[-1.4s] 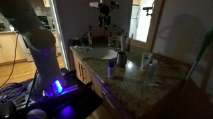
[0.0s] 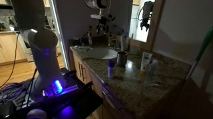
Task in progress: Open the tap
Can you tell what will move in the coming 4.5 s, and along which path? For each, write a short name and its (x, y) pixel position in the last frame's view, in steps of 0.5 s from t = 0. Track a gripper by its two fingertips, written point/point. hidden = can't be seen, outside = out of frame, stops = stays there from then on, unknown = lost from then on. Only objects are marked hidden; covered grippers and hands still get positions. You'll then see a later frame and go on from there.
black robot gripper: (105, 35)/(98, 34) (110, 36)/(106, 35) (114, 37)/(111, 37) (115, 40)/(111, 39) (115, 41)/(111, 40) (115, 40)/(111, 39) (114, 39)/(111, 38) (116, 37)/(112, 36) (119, 34)/(115, 33) (121, 31)/(117, 31)

